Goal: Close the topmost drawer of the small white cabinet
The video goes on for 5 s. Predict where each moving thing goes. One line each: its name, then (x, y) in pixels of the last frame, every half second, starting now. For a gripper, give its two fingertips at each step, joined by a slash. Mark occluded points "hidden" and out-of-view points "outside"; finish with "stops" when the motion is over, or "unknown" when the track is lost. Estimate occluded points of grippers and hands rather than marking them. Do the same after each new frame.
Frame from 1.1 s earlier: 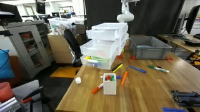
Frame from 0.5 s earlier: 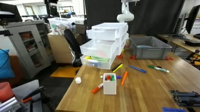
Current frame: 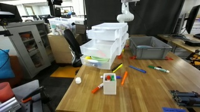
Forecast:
translucent white plastic drawer: (105, 33) (105, 33) (105, 33) (105, 33) (105, 33) (105, 33) (105, 33) (105, 33) (106, 32) (108, 31) (109, 31)
gripper: (59, 16)/(54, 16) (72, 22)/(67, 18) (78, 27)/(75, 20) (78, 27)/(75, 19) (82, 33)/(83, 23) (87, 33)/(87, 28) (90, 34)/(90, 34) (95, 36)/(95, 36) (98, 36)/(98, 36) (100, 35)/(100, 35) (102, 35)/(102, 35)

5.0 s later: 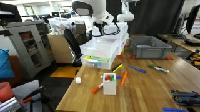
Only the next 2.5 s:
gripper: (102, 35)/(102, 35) (103, 34)/(103, 34) (102, 35)/(102, 35) (95, 33)/(95, 33) (87, 35)/(87, 35) (76, 32)/(75, 32)

